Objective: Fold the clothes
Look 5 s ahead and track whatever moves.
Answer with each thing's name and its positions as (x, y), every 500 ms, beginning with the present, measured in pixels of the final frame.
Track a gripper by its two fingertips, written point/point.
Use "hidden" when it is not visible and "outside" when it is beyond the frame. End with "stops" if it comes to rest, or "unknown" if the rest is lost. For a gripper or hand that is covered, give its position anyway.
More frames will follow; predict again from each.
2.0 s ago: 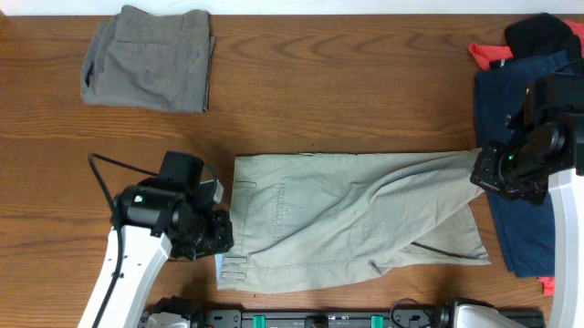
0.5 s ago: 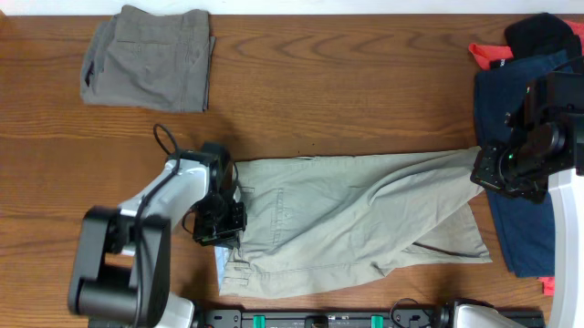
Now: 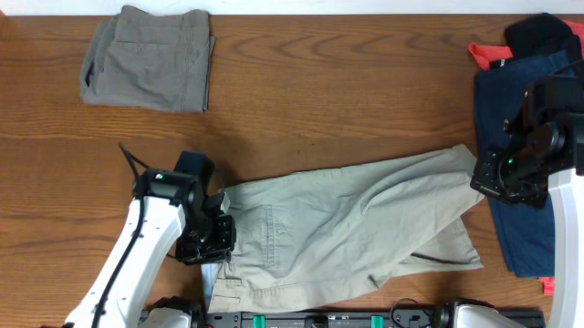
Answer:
robot's left gripper: (228, 258)/(229, 258) (222, 256)/(237, 254) (227, 218)/(253, 215) (218, 195)/(244, 190) (222, 189)/(247, 184) (240, 189)/(242, 188) stops
robot's right gripper: (483, 189)/(483, 189) (482, 193)/(482, 193) (479, 184)/(479, 184) (478, 183)/(478, 183) (477, 184)/(477, 184) (477, 184)/(479, 185) (461, 151)/(514, 171) (459, 133)/(501, 150) (450, 152)/(480, 165) (454, 157)/(479, 169) (450, 171)/(465, 179)

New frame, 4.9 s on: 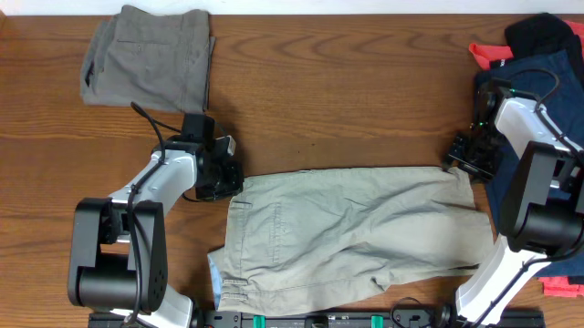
light khaki shorts: (348, 235) (348, 239) (352, 199) (364, 179) (353, 158) (400, 129) (452, 100) (436, 109) (441, 110) stops
robot's left gripper: (241, 188)/(242, 188) (241, 194)/(241, 194) (225, 140)/(226, 140) (186, 156)/(187, 157) (202, 75)/(203, 75) outside (191, 26)/(192, 25) (293, 130)/(294, 130) (347, 164)/(376, 176) (379, 148)/(417, 162) (400, 162)/(434, 175)
robot's right gripper: (448, 171)/(469, 181) (458, 176)/(458, 176) (491, 127)/(491, 127) (545, 122)/(545, 122) (549, 79)/(549, 79) outside (559, 37)/(559, 37) (505, 77)/(505, 77) (530, 81)/(530, 81) stops

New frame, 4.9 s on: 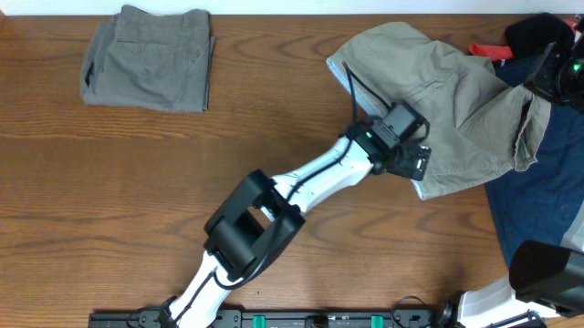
light khaki shorts: (441, 110) (441, 110) (441, 110) (441, 111) (441, 111) (442, 111) (442, 111) (437, 112) (409, 128) (369, 152) (361, 155)
robot's left gripper: (391, 156)/(427, 168) (409, 177)/(443, 190) (412, 176)/(424, 181) (413, 177)/(413, 177) (415, 177)/(416, 177) (438, 164)/(441, 166) (427, 177)/(430, 178) (415, 182)/(415, 182) (357, 167)/(357, 167) (265, 169)/(266, 169) (211, 149)/(212, 149)
robot's right gripper: (530, 82)/(530, 82) (530, 82)/(530, 82) (528, 85)/(528, 85) (527, 90)/(527, 90) (534, 93)/(534, 93) (535, 93)/(535, 93) (531, 98)/(531, 98) (528, 98)/(533, 102) (517, 92)/(542, 108) (506, 88)/(552, 116) (459, 106)/(504, 126)

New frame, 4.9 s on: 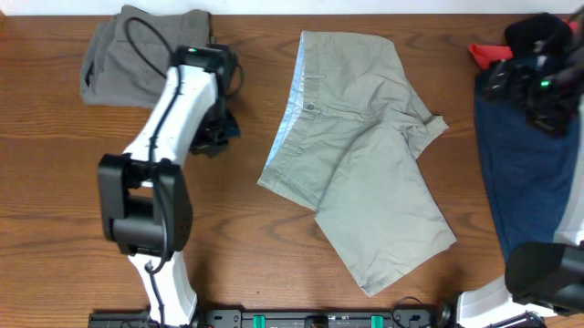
light khaki shorts: (361, 155) (361, 155) (361, 155) (360, 157) (349, 161) (329, 164) (308, 168) (308, 168) (310, 167) (323, 166) (330, 167)
robot's left gripper: (211, 154)/(212, 154) (241, 163)/(282, 160) (240, 187)/(280, 184) (266, 182)/(268, 181) (220, 184)/(221, 184) (187, 181)/(188, 181) stops
robot's right gripper: (475, 99)/(521, 122) (437, 129)/(481, 147) (437, 128)/(481, 145) (437, 129)/(481, 147) (429, 129)/(470, 145) (406, 129)/(444, 141) (389, 125)/(417, 133) (389, 127)/(413, 132) (402, 126)/(402, 126) (481, 47)/(493, 52) (460, 65)/(502, 81)

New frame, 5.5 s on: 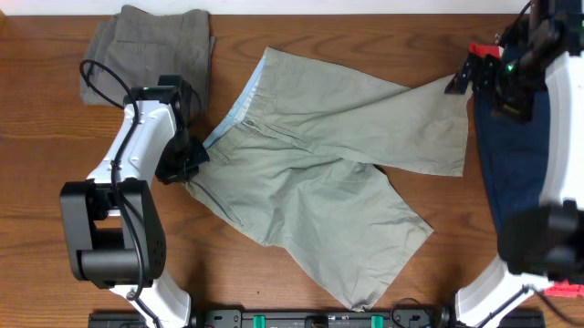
light khaki shorts: (330, 167) (330, 167) (324, 167) (300, 169) (287, 170) (287, 170) (287, 170) (287, 170) (288, 170) (289, 169) (290, 177)
robot's left gripper: (186, 179)/(187, 179) (186, 179)/(187, 178) (173, 179)/(174, 178) (147, 184)/(148, 184) (139, 189)/(139, 188) (139, 189)/(139, 188) (139, 189)/(139, 188) (139, 189)/(140, 189) (142, 190)/(143, 190) (145, 183)/(146, 183) (146, 209)/(147, 208)
robot's right gripper: (446, 93)/(490, 114) (362, 171)/(414, 167) (305, 273)/(345, 247) (306, 301)/(338, 280) (325, 311)/(361, 300) (328, 316)/(363, 312) (331, 307)/(364, 306) (340, 309)/(360, 308) (348, 307)/(348, 307) (361, 271)/(361, 271) (409, 263)/(409, 263)

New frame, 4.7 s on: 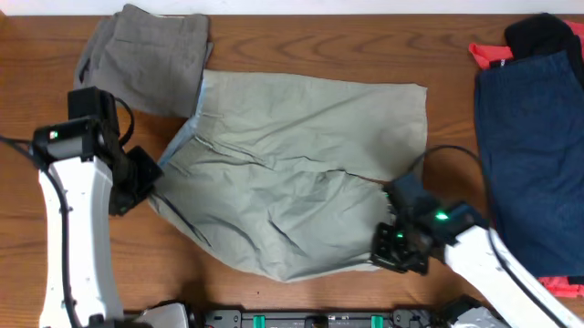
light khaki shorts: (290, 169) (290, 182) (297, 196) (301, 175) (298, 167) (295, 159) (301, 155) (300, 158) (300, 158) (297, 159) (282, 164)
robot's left gripper: (147, 193)/(148, 193) (147, 220)/(148, 219) (149, 235)/(150, 234) (140, 163)/(141, 163) (149, 123)/(150, 123) (157, 105)/(157, 104) (183, 102)/(189, 98) (167, 115)/(184, 105) (221, 131)/(224, 130) (228, 160)/(228, 159) (199, 168)/(200, 168)
robot's right gripper: (378, 263)/(378, 263) (422, 253)/(422, 253) (451, 232)/(451, 232) (455, 164)/(455, 164) (442, 118)/(442, 118) (428, 104)/(428, 104) (422, 99)/(427, 101) (410, 98)/(452, 114) (391, 153)/(393, 154) (397, 195)/(397, 195) (422, 209)/(422, 209)

